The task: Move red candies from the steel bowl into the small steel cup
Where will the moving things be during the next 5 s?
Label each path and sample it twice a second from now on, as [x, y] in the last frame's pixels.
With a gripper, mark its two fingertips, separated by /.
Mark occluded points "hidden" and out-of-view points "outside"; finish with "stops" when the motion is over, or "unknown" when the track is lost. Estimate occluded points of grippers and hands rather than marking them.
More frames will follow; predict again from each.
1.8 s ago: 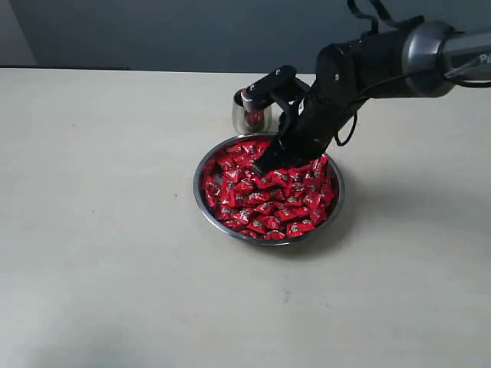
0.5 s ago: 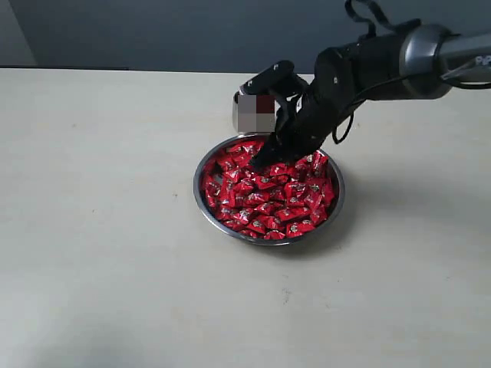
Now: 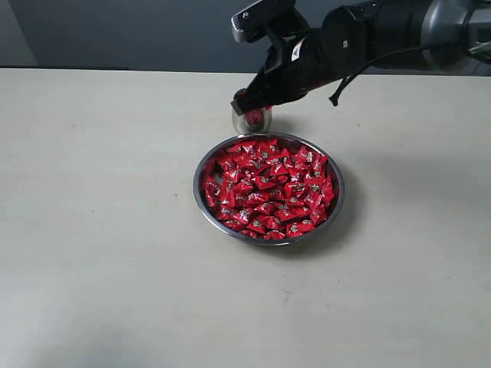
small steel cup: [252, 112] [252, 112] [252, 112] [252, 112] [252, 112] [252, 112] [252, 112] [253, 112] [260, 110] stops
red wrapped candy: [265, 106] [252, 97] [252, 97] [252, 97] [252, 97] [252, 97] [252, 97] [250, 100] hidden [255, 94] hidden
red wrapped candy: [264, 182] [264, 182] [264, 182] [264, 182] hidden hidden hidden [262, 100] hidden [269, 97] [269, 97]
robot's right gripper: [260, 95]/[260, 94] [246, 83]/[247, 83] [247, 88]/[263, 82] [249, 158]/[265, 149] [253, 188]/[256, 186] [250, 139]/[250, 139] [245, 76]/[245, 76] [240, 101]/[240, 101] [247, 102]/[254, 100] [241, 79]/[257, 74] [243, 114]/[258, 108]

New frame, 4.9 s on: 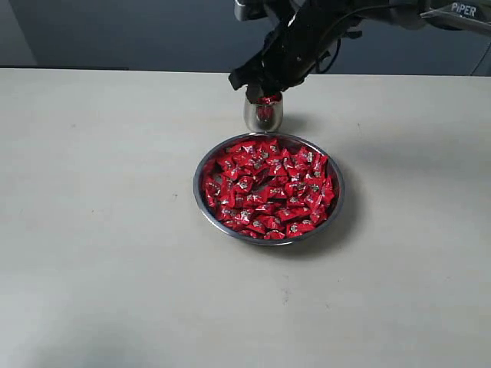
red wrapped candy: [257, 166] [257, 166] hidden hidden [263, 70] [265, 90] [265, 93] stops
robot's right gripper: [244, 102]/[260, 97] [237, 152]/[259, 142] [240, 169]/[249, 163] [245, 142]/[245, 142] [256, 60]/[257, 60] [268, 76]/[268, 75] [264, 85]/[271, 83] [269, 59]/[273, 58] [344, 55]/[345, 55] outside outside

